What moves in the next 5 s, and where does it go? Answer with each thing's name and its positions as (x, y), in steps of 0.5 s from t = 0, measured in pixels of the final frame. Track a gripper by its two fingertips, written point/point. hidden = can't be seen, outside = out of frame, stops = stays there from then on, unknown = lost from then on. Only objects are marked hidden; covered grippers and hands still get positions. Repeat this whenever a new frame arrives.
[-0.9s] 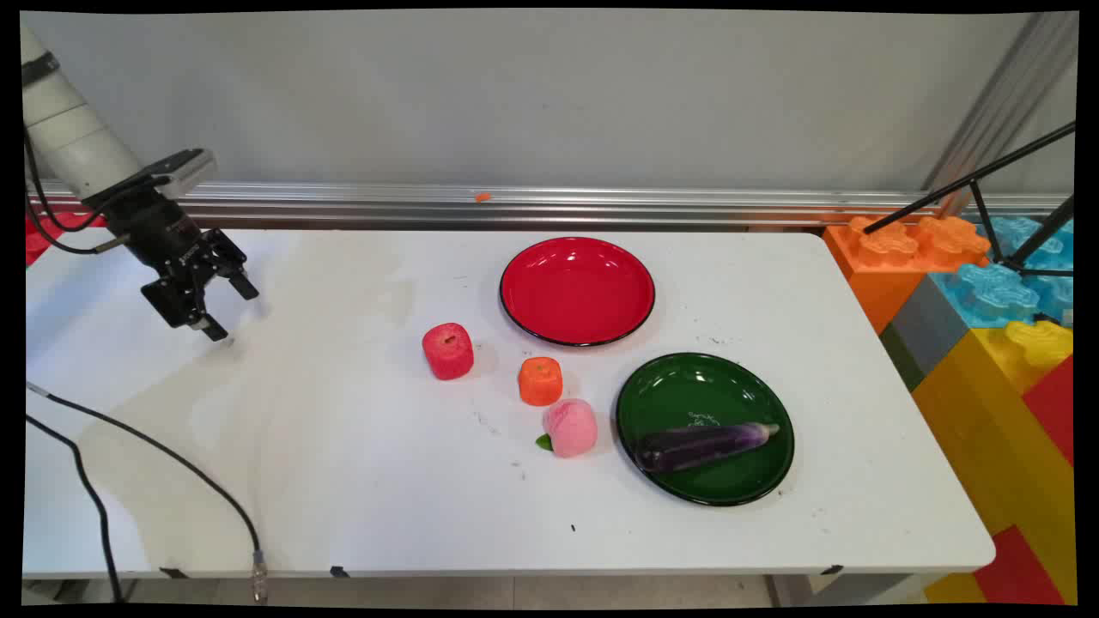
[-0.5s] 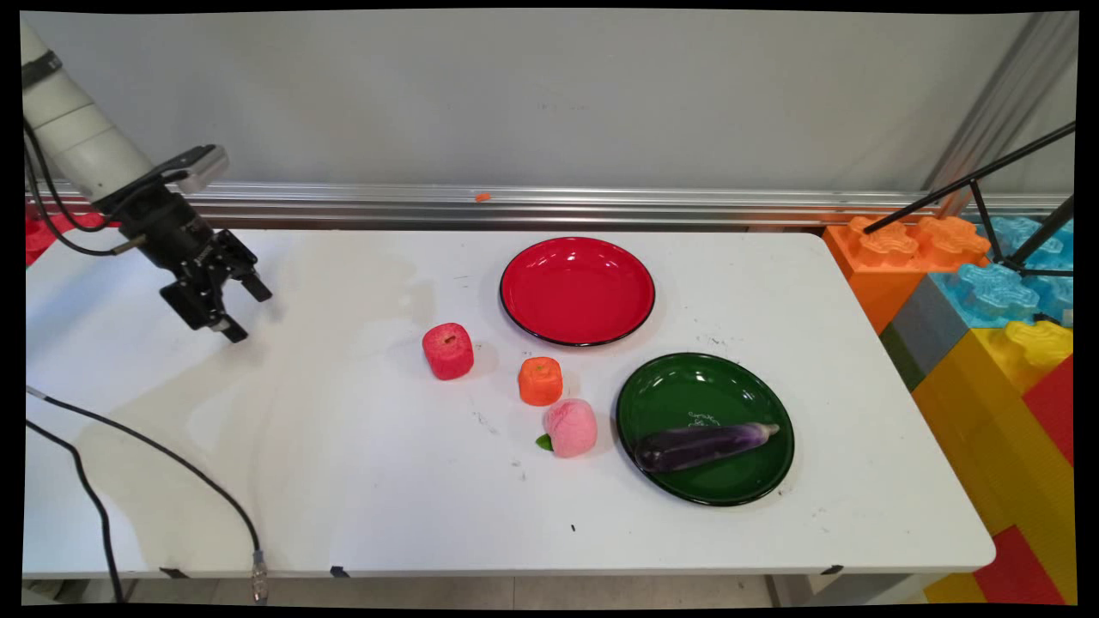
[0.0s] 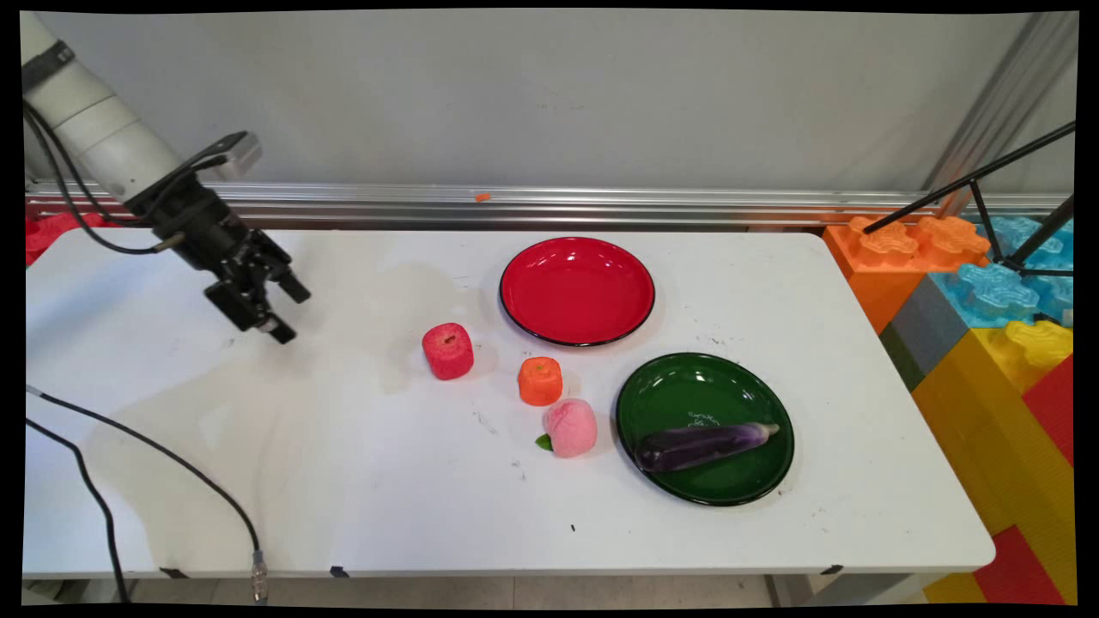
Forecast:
black robot gripper: (288, 336)/(304, 295) (353, 349)/(352, 308) (412, 374)/(403, 331) (470, 399)/(454, 355) (529, 424)/(505, 379) (607, 435)/(580, 393) (665, 442)/(635, 406) (687, 451)/(657, 417) (686, 458)/(665, 427) (684, 455)/(672, 430) (688, 441)/(678, 421)

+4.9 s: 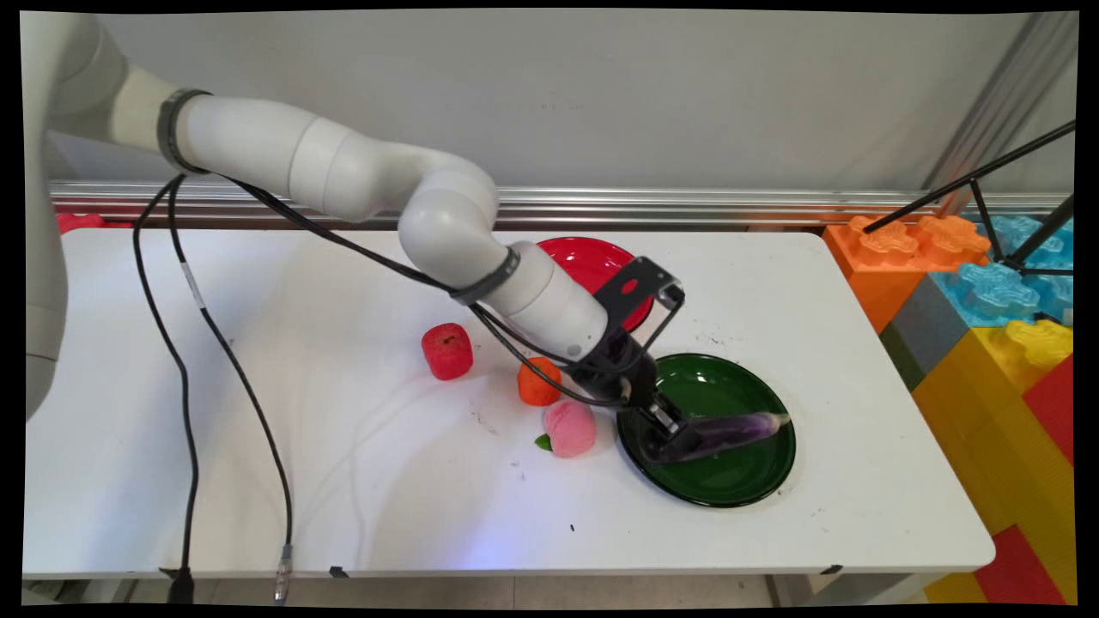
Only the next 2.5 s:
purple eggplant: (711, 436) (705, 402) (613, 378) (531, 365) (478, 381) (452, 398)
black robot gripper: (689, 446)/(678, 426) (677, 410)/(669, 389) (574, 381)/(578, 359) (483, 364)/(497, 340) (428, 376)/(448, 351) (402, 391)/(424, 364)

